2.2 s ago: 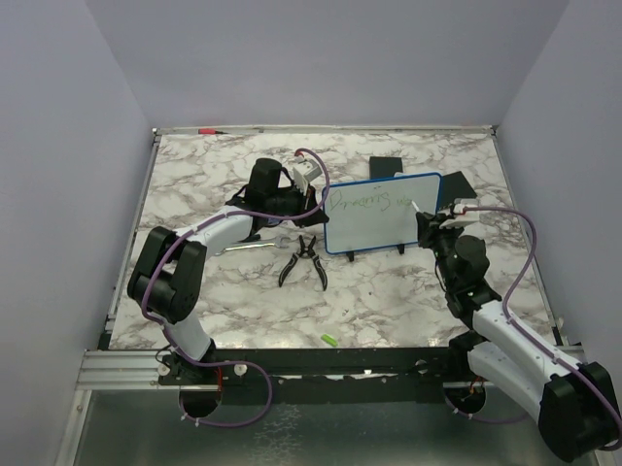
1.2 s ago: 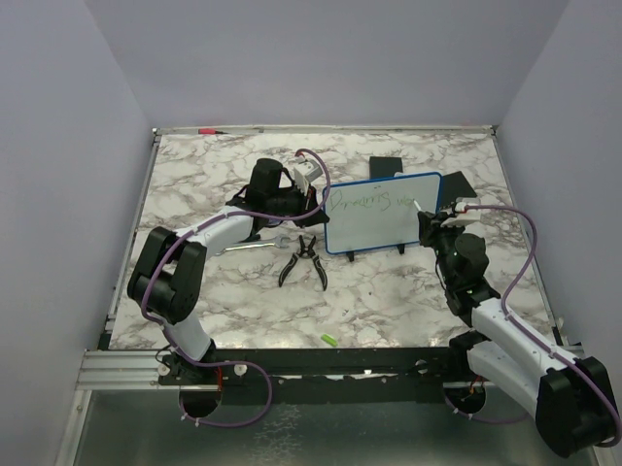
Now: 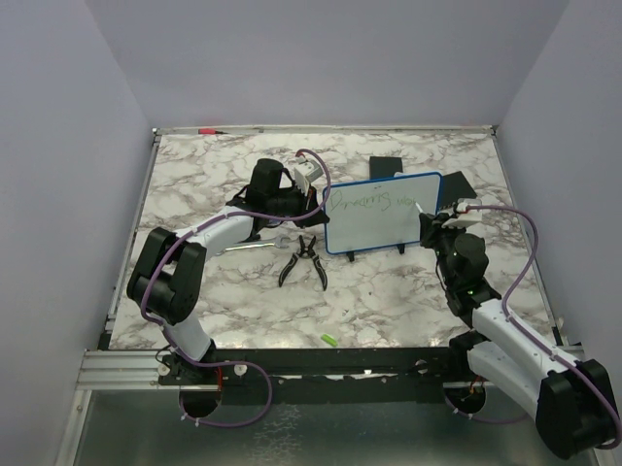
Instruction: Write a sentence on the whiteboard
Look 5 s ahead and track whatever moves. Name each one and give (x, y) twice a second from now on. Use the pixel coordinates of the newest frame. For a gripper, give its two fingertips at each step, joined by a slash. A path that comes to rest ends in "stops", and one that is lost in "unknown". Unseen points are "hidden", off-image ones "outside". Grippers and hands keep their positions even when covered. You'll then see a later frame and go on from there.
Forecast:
robot's right gripper: (425, 213)/(427, 213) (429, 211)/(430, 211) (432, 210)/(434, 210) (428, 212)/(430, 212) (425, 212)/(427, 212) (431, 210)/(433, 210) (435, 206)/(437, 206) (429, 209)/(431, 209) (428, 208)/(430, 208) (428, 211)/(430, 211) (428, 213)/(430, 213)

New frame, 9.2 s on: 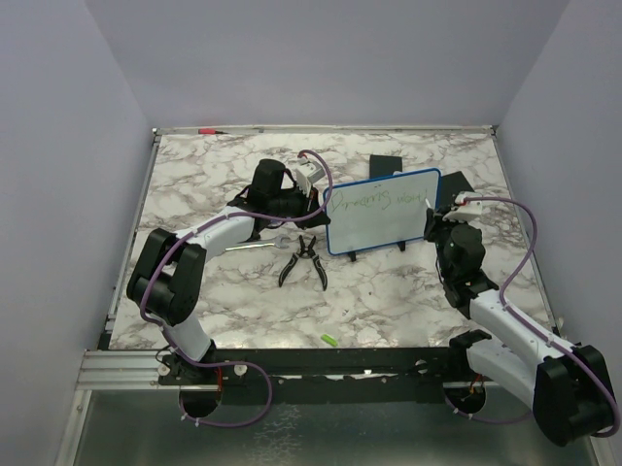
white marker pen: (431, 208) (433, 206) (436, 205) (435, 207) (435, 211) (438, 208) (440, 206) (410, 221) (372, 239) (357, 239) (357, 239)
robot's right gripper: (432, 209)/(433, 209) (436, 205)/(437, 205) (437, 205)/(439, 206) (436, 208)/(438, 208) (435, 212)/(437, 212) (437, 211)/(438, 211) (444, 210)/(445, 210) (407, 216)/(409, 216) (371, 242)/(372, 242) (360, 239)/(361, 238) (361, 238)/(362, 238)

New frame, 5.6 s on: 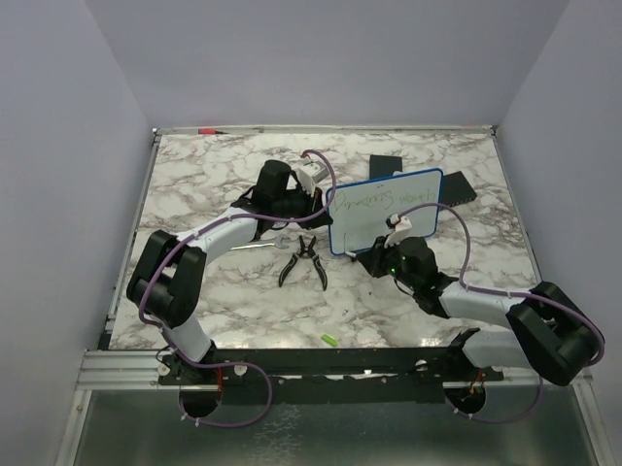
white marker pen: (357, 256) (359, 243) (359, 240) (356, 239) (360, 235) (361, 236) (362, 238) (364, 239) (363, 239) (363, 241) (365, 244)
robot's right gripper: (359, 253)/(361, 253) (362, 242)/(363, 242) (362, 239)/(363, 239) (359, 237)/(361, 237) (364, 235)/(366, 235) (360, 241)/(361, 240) (366, 237)/(368, 237) (367, 239)/(369, 239) (366, 238)/(368, 238) (367, 241)/(368, 241) (367, 244)/(368, 243)

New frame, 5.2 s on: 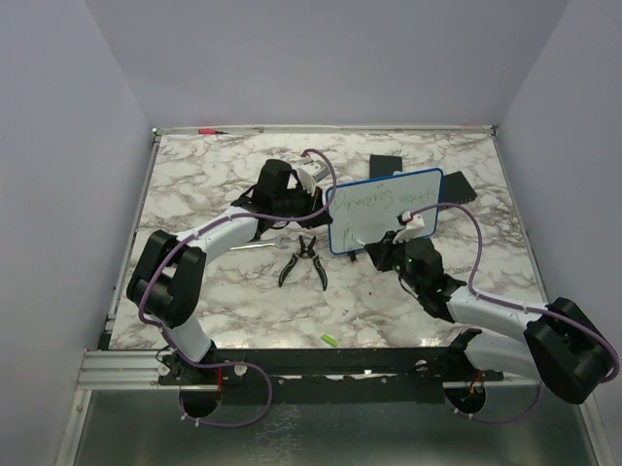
white marker pen: (365, 246) (369, 241) (370, 236) (369, 239) (370, 242) stops
robot's right gripper: (369, 244)/(370, 244) (372, 240)/(373, 240) (373, 236)/(374, 236) (371, 238)/(373, 238) (372, 243)/(374, 243) (376, 242)/(377, 242) (379, 237)/(381, 237) (378, 237)/(379, 237) (375, 235)/(376, 234) (378, 233)/(379, 233) (379, 245)/(380, 244)

